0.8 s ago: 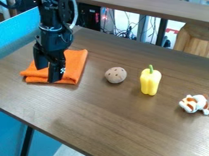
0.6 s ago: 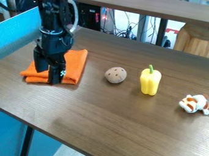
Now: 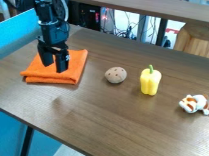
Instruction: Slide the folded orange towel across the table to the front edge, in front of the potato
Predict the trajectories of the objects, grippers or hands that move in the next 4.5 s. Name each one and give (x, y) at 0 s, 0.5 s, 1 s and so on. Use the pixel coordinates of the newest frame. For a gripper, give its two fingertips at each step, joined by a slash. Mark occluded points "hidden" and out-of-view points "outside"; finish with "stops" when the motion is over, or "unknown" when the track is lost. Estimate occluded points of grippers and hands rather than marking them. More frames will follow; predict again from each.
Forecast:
folded orange towel: (56, 66) (56, 67) (54, 71) (53, 74) (52, 78) (56, 91) (77, 111) (93, 121) (92, 121) (90, 122)
black robot gripper: (48, 65)/(62, 72) (49, 63)/(65, 69) (48, 67)/(65, 72) (48, 71)/(64, 76) (47, 76)/(64, 80) (51, 89)/(68, 96) (70, 107)/(86, 118) (86, 111)/(102, 123) (85, 91)/(101, 102) (84, 71)/(100, 81)

